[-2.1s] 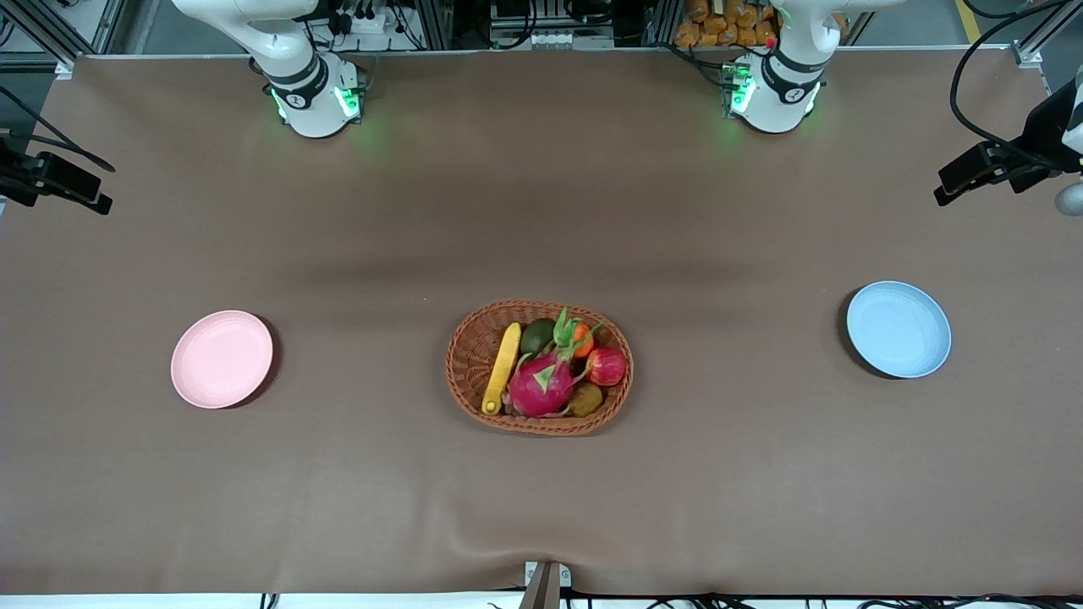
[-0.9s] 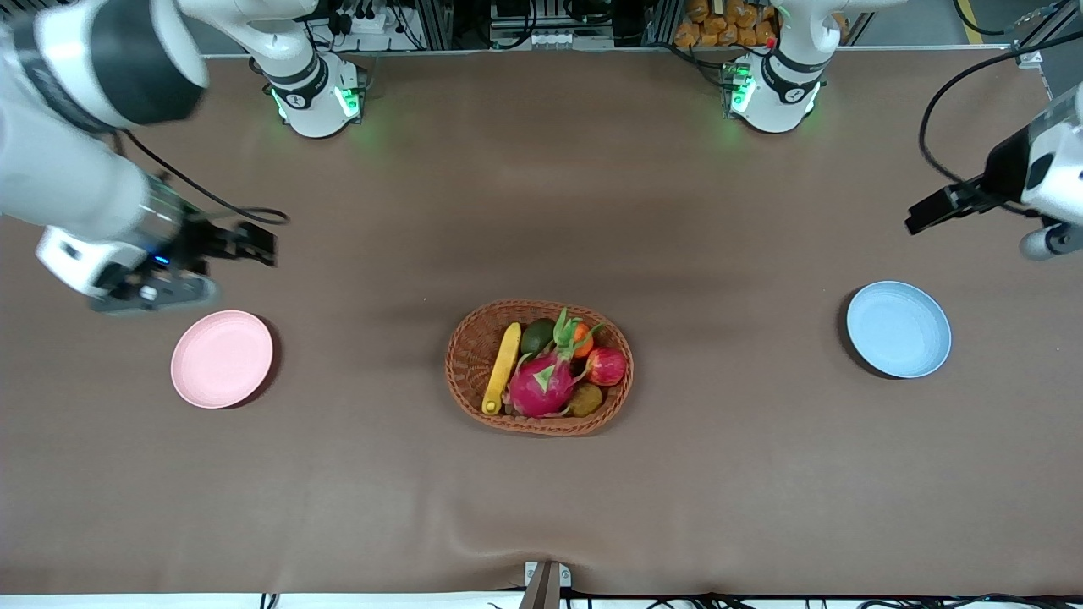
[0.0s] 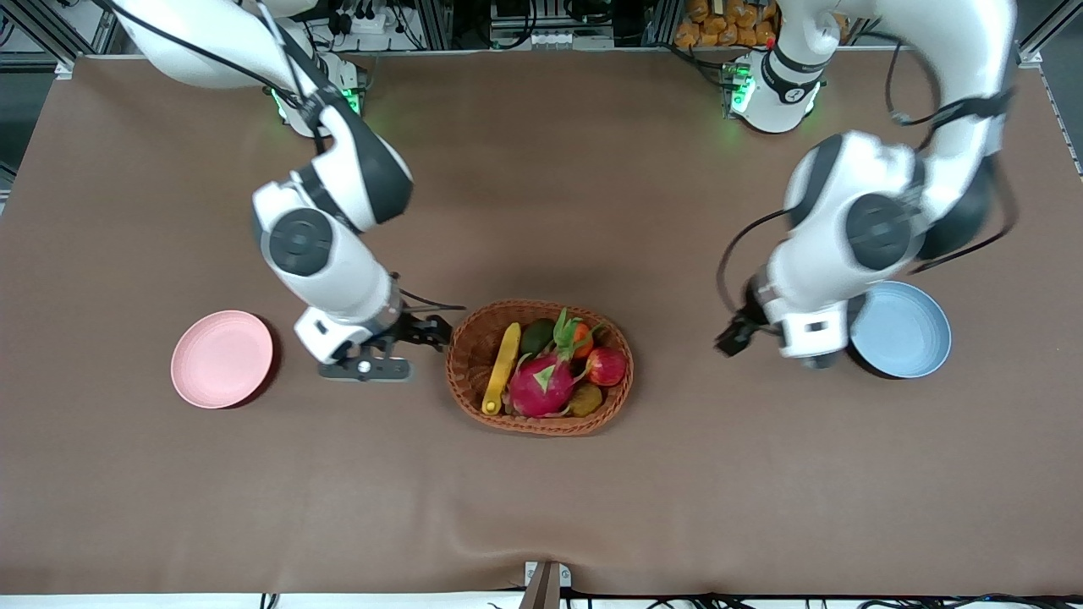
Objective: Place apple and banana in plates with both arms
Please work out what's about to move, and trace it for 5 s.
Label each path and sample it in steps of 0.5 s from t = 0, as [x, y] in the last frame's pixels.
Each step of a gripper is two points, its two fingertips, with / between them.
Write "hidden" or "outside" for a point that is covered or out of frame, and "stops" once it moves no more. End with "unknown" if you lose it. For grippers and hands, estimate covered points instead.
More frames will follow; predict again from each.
red apple: [606, 365] [606, 365] [606, 365] [606, 365] [604, 365] [603, 365] [601, 364] [624, 360] [716, 352] [828, 340] [882, 329]
robot's left gripper: [715, 341]/[743, 297] [647, 366]/[657, 318] [623, 385]/[621, 337] [614, 387]/[609, 341] [613, 385]/[610, 339] [606, 379]/[603, 334] [605, 374]/[602, 340] [614, 377]/[611, 341] [716, 367]/[722, 327] [835, 359]/[850, 323] [895, 342]/[917, 313]
robot's right gripper: [387, 346]/[439, 348] [432, 380]/[483, 385] [447, 394]/[495, 402] [352, 418]/[404, 427] [351, 413]/[404, 420] [364, 404]/[416, 415] [396, 389]/[444, 406] [416, 383]/[463, 401] [448, 388]/[496, 400] [456, 398]/[503, 407] [463, 399]/[500, 406]

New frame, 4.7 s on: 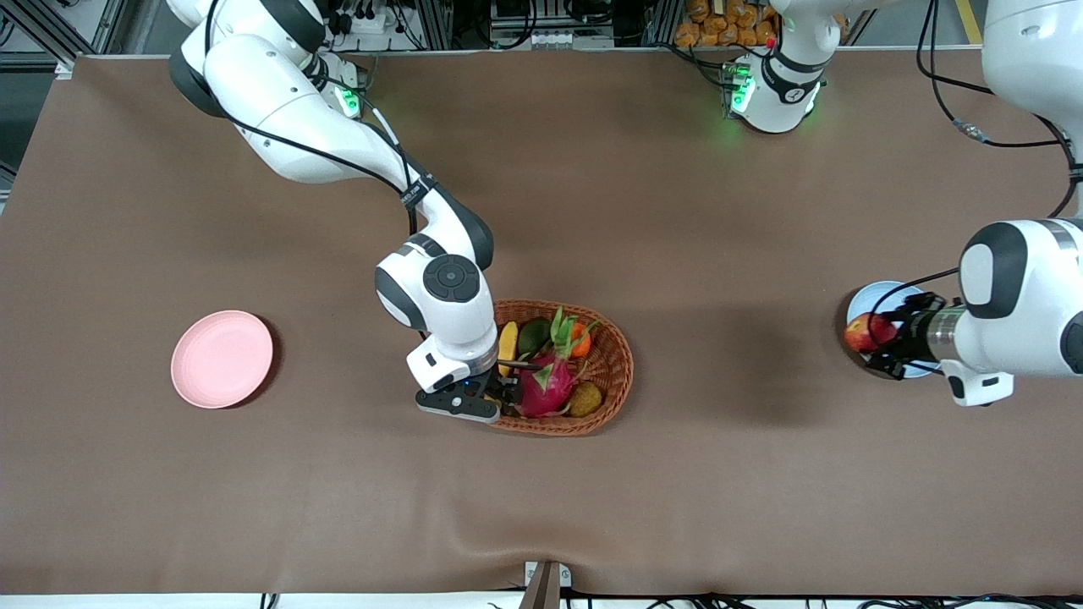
red apple: [868, 333] [896, 326] [893, 311] [877, 301] stops
yellow banana: [501, 367] [501, 367] [502, 367] [503, 367] [503, 366] [490, 361] [441, 349] [315, 330] [237, 340] [216, 350] [204, 358]
robot's left gripper: [862, 349]/[882, 316] [906, 335]/[928, 309] [903, 341]/[932, 309] [940, 337]/[976, 302] [978, 313]/[1026, 282] [946, 298]/[1004, 273] [935, 292]/[996, 270] [937, 289]/[999, 268] [928, 244]/[993, 226] [934, 215]/[1002, 202] [925, 209]/[994, 199]
robot's right gripper: [458, 398]/[503, 407] [466, 400]/[498, 405] [472, 403]/[499, 408] [476, 404]/[499, 409] [478, 406]/[494, 410] [468, 407]/[484, 412] [420, 401]/[438, 407] [280, 364]/[300, 368] [210, 360]/[229, 364] [203, 374]/[222, 377] [180, 388]/[199, 389]

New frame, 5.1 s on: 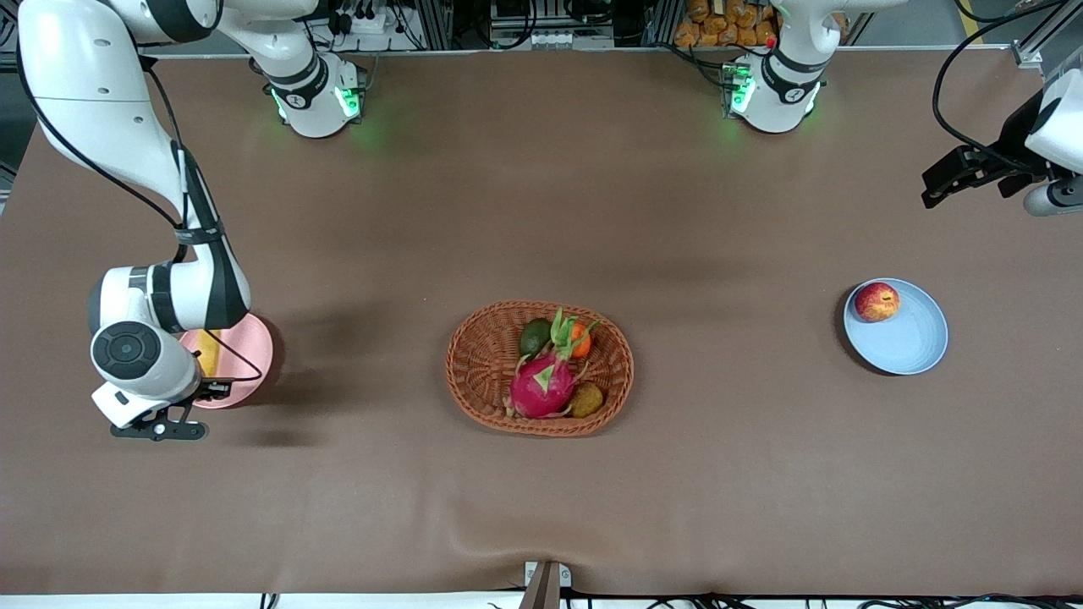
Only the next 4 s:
robot's right gripper: [180, 389]/[201, 390] [190, 375]/[243, 381] [132, 316]/[196, 318] [50, 246]/[120, 250] [33, 215]/[103, 219] [51, 215]/[119, 221] stops

